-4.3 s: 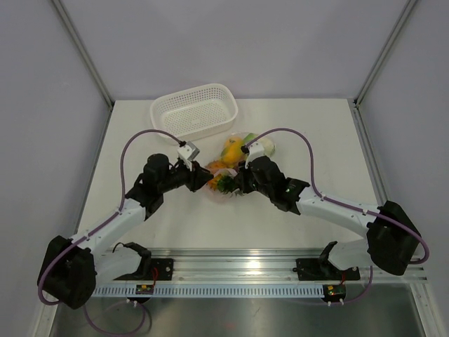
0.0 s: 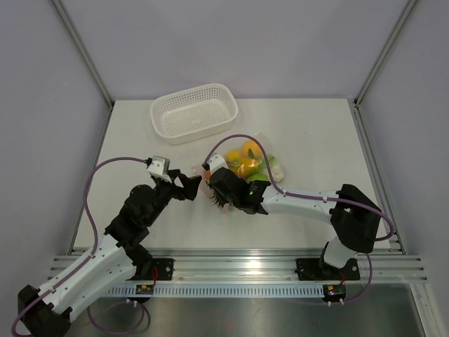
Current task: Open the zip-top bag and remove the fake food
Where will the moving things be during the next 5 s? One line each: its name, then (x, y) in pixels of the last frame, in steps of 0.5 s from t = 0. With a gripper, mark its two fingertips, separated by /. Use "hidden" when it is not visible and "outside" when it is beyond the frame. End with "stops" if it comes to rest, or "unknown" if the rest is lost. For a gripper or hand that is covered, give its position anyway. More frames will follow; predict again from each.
toy pineapple: (216, 185) (217, 184) (219, 183) (220, 182) (221, 182) (223, 181) (224, 180) (226, 179) (224, 172) (222, 167) (220, 167)
yellow-orange toy mango: (246, 167) (246, 166) (246, 165) (245, 163) (245, 162) (245, 161) (244, 160) (244, 158) (245, 156) (246, 156) (248, 160)
green toy apple: (257, 181) (259, 180) (260, 179) (261, 178) (262, 176) (263, 175) (264, 174) (265, 173) hidden hidden (257, 185)
toy cauliflower: (272, 169) (272, 168) (273, 166) (273, 165) (273, 163) (273, 162) (273, 160) (274, 159) (275, 159) (275, 161) (272, 166)
robot's left gripper: (181, 170)/(201, 176) (201, 177)/(216, 186) (212, 185)/(227, 198) (215, 184)/(230, 194) (220, 186)/(232, 194) (215, 193)/(229, 198) (217, 195)/(232, 198) (224, 194)/(232, 194) (229, 190)/(229, 190) (214, 175)/(214, 175) (208, 175)/(208, 175)
robot's right gripper: (221, 188)/(221, 188) (226, 179)/(226, 179) (227, 176)/(227, 176) (227, 177)/(227, 177) (229, 177)/(229, 177) (229, 176)/(229, 176) (229, 176)/(229, 176) (228, 176)/(228, 176) (229, 176)/(229, 176) (236, 169)/(236, 169) (228, 175)/(228, 175)

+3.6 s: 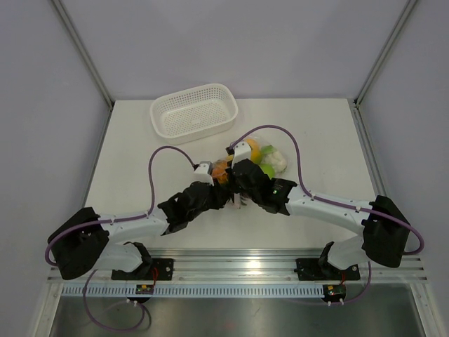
toy pineapple: (226, 179) (223, 170) (221, 167) (220, 167) (222, 175) (223, 180) stops
toy orange with leaf: (251, 147) (255, 145) (258, 146) (261, 151) (270, 160) (268, 159) (263, 156) stops
yellow-orange toy mango: (244, 158) (245, 155) (247, 157) (249, 162) (255, 170) stops
yellow toy lemon: (232, 160) (236, 153) (238, 152) (240, 155) (251, 158) (249, 160) stops
dark red toy apple: hidden (243, 186) (241, 187) (238, 189) (236, 193) (239, 196) (242, 198) stops
green toy apple: (265, 173) hidden hidden (257, 185) (256, 193) hidden hidden hidden hidden hidden hidden
toy cauliflower: (274, 159) (276, 159) (274, 163) (271, 167) hidden hidden (278, 173) stops
robot's left gripper: (227, 193)/(229, 193) (227, 187)/(227, 187) (210, 174)/(210, 174) (209, 176)/(209, 176) (212, 170)/(212, 170) (204, 146)/(204, 146) (198, 187)/(208, 184) (205, 197)/(215, 193) (210, 196)/(221, 191) (217, 197)/(228, 192) (222, 194)/(229, 190)
robot's right gripper: (228, 176)/(228, 176) (230, 174)/(230, 174) (235, 169)/(235, 169) (226, 178)/(226, 178) (217, 186)/(217, 186) (225, 190)/(225, 190) (227, 188)/(227, 188) stops

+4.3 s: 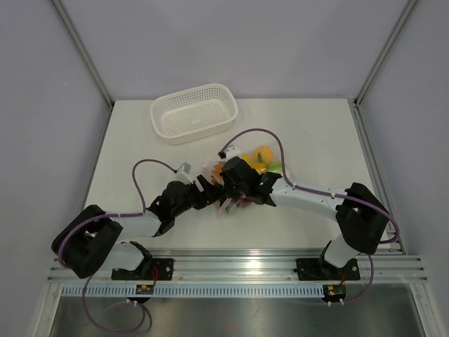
clear zip-top bag: (246, 177) (247, 176) (248, 175) (248, 174) (247, 173) (244, 167) (240, 159) (237, 153) (237, 154) (239, 157) (242, 159)
toy pineapple: (222, 180) (224, 180) (225, 180) (225, 179) (221, 174) (217, 168) (215, 162) (214, 159) (214, 163) (219, 175) (227, 185)
toy orange with leaf: (263, 156) (263, 155) (263, 154) (265, 153) (266, 152) (262, 147) (257, 140) (253, 134) (248, 132) (242, 133) (235, 136)
yellow-orange toy mango: (254, 169) (255, 168) (256, 166) (258, 166) (257, 166) (253, 163) (248, 157) (245, 152) (245, 151) (244, 152) (240, 153)
yellow toy lemon: (245, 161) (246, 160) (246, 160) (247, 159) (247, 157) (243, 152) (238, 144) (233, 138) (229, 141) (227, 150) (227, 156)
dark red toy apple: (242, 198) (243, 197) (243, 197) (245, 196) (243, 194) (240, 189) hidden hidden hidden hidden hidden
toy cauliflower: (278, 173) (279, 171) (279, 169) (280, 168) (279, 170) (275, 166) (270, 160) (266, 154) (265, 150) (264, 145) (261, 140)
robot's left gripper: (215, 196)/(225, 191) (221, 195)/(229, 191) (224, 196)/(232, 192) (230, 197)/(230, 197) (222, 190)/(222, 190) (217, 183)/(217, 183) (218, 176)/(218, 176) (210, 171)/(210, 171) (211, 175)/(211, 174) (218, 188)/(218, 188) (223, 198)/(223, 198)
robot's right gripper: (226, 187)/(226, 187) (227, 186)/(227, 186) (226, 185)/(226, 185) (226, 185)/(226, 185) (226, 185)/(226, 185) (223, 183)/(223, 183) (219, 186)/(219, 186) (224, 181)/(224, 181) (231, 175)/(231, 175) (236, 173)/(236, 173) (240, 167)/(240, 167)

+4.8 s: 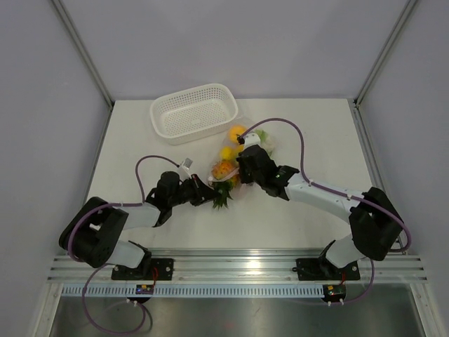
clear zip-top bag: (242, 159) (243, 160) (247, 153) (250, 145) (251, 143) (251, 141) (252, 141) (251, 142) (251, 143) (251, 145) (251, 147)
toy pineapple: (224, 182) (230, 188) (239, 180) (247, 172) (247, 169) (247, 167) (247, 166) (247, 168) (247, 170) (251, 172) (257, 174)
toy orange with leaf: (238, 134) (233, 137) (238, 130) (243, 124) (243, 123) (243, 123) (243, 122) (241, 123) (240, 124) stops
yellow-orange toy mango: (241, 152) (238, 156) (243, 148) (248, 139) (249, 138) stops
yellow toy lemon: (227, 153) (229, 161) (237, 157) (245, 152) hidden hidden hidden hidden (247, 153) (248, 154) (249, 156)
toy cauliflower: (263, 142) (260, 138) (263, 133) (265, 128) stops
robot's left gripper: (220, 195)/(220, 194) (227, 201)/(227, 201) (233, 185)/(233, 185) (238, 176)/(238, 175) (238, 165)/(238, 165) (233, 159)/(233, 159) (221, 165)/(231, 163) (218, 174)/(237, 173) (221, 170)/(241, 170) (235, 168)/(235, 168) (244, 173)/(244, 173)
robot's right gripper: (241, 170)/(241, 170) (242, 169)/(242, 169) (255, 160)/(255, 160) (259, 150)/(259, 150) (262, 149)/(262, 149) (263, 148)/(263, 148) (263, 148)/(263, 148) (263, 149)/(263, 149) stops

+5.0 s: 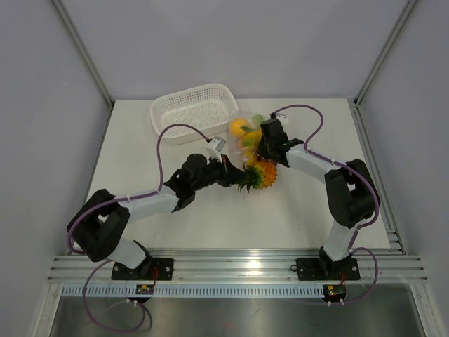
clear zip-top bag: (251, 147) (251, 148) (251, 148) (251, 149) (250, 149) (250, 149) (246, 148) (240, 155) (237, 160) stops
toy pineapple: (257, 174) (256, 171) (234, 147) (211, 124) (194, 107) (180, 116) (172, 120) stops
yellow-orange toy mango: (253, 138) (252, 139) (252, 140) (251, 140) (251, 140) (251, 140) (248, 141) (243, 146) (240, 150) stops
yellow toy lemon: (249, 156) hidden hidden hidden (246, 163) (245, 162) (241, 161) hidden (232, 166) stops
dark red toy apple: hidden hidden hidden hidden (263, 166) (261, 166) (256, 166) hidden (243, 174) stops
toy cauliflower: (263, 126) (263, 126) (263, 126) (263, 126) (262, 126) (262, 126) (261, 127) (260, 132) (261, 137) stops
robot's left gripper: (245, 173)/(246, 173) (239, 166)/(239, 166) (210, 154)/(210, 154) (191, 136)/(191, 136) (182, 105)/(182, 105) (162, 113)/(172, 102) (159, 112)/(172, 100) (173, 140)/(189, 129) (178, 160)/(194, 152) (193, 174)/(206, 168) (210, 181)/(224, 175)
robot's right gripper: (261, 151)/(261, 151) (261, 151)/(261, 151) (261, 153)/(261, 153) (259, 154)/(259, 154) (258, 154)/(258, 154) (257, 155)/(257, 155) (253, 154)/(253, 154) (237, 159)/(237, 159) (219, 160)/(233, 155) (246, 137)/(268, 136) (254, 128)/(275, 128)

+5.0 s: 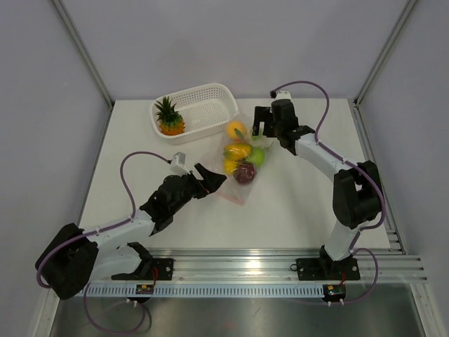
toy orange with leaf: (236, 130) (234, 129) (239, 128) (246, 129) (261, 140) stops
yellow toy lemon: (231, 166) (230, 166) (226, 161) (223, 158) (226, 162) stops
dark red toy apple: (244, 173) (243, 173) (236, 171) (230, 170) (229, 175) stops
green toy apple: (255, 157) (254, 156) (252, 158) (250, 161) (251, 173) stops
toy cauliflower: (262, 139) (260, 140) (261, 142) (264, 147) (271, 164) stops
red-orange toy peach: (241, 146) (239, 144) (241, 144) (243, 145) (251, 154) stops
robot's left gripper: (211, 182)/(225, 176) (219, 177)/(229, 173) (222, 166)/(222, 166) (213, 158)/(213, 158) (214, 158)/(214, 158) (209, 159)/(219, 156) (198, 157)/(212, 154) (189, 172)/(199, 165) (200, 169)/(206, 164) (208, 169)/(215, 164) (213, 171)/(220, 165)
robot's right gripper: (254, 128)/(275, 128) (247, 130)/(264, 126) (253, 124)/(253, 124) (262, 133)/(262, 133) (278, 142)/(278, 142) (266, 146)/(284, 148) (268, 150)/(285, 151) (272, 148)/(282, 150) (270, 149)/(279, 151) stops

